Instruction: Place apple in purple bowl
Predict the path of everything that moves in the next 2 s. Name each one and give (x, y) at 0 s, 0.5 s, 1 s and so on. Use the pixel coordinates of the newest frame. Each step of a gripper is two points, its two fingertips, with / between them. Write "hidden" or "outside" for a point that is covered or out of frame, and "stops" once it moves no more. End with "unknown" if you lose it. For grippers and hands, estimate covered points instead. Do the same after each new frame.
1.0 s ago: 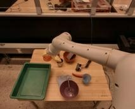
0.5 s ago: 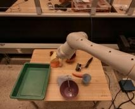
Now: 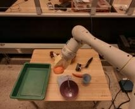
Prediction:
orange-red apple: (59, 70) (59, 71) (61, 80) (65, 88) (68, 89)
robot gripper: (54, 68)/(64, 69) (55, 69)/(65, 70) (57, 78)/(67, 80) (61, 86)/(70, 87) (64, 87)/(73, 88)

